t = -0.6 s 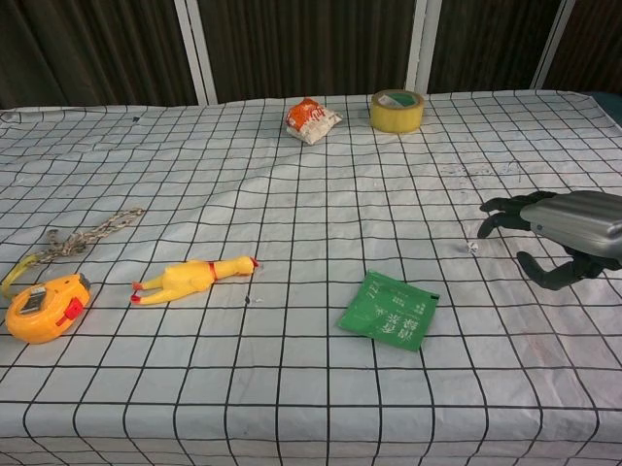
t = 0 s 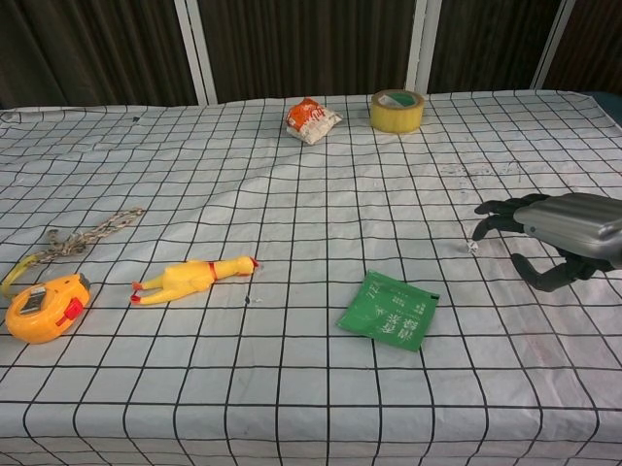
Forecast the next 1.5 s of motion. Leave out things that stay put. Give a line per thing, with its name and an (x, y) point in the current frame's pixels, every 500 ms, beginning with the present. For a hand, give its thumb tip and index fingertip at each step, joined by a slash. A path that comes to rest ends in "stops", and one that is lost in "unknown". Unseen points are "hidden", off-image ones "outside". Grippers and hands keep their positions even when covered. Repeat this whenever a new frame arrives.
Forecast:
five-fingered robot hand: (514, 256)/(475, 239) (519, 269)/(477, 248) (548, 279)/(498, 254) outside

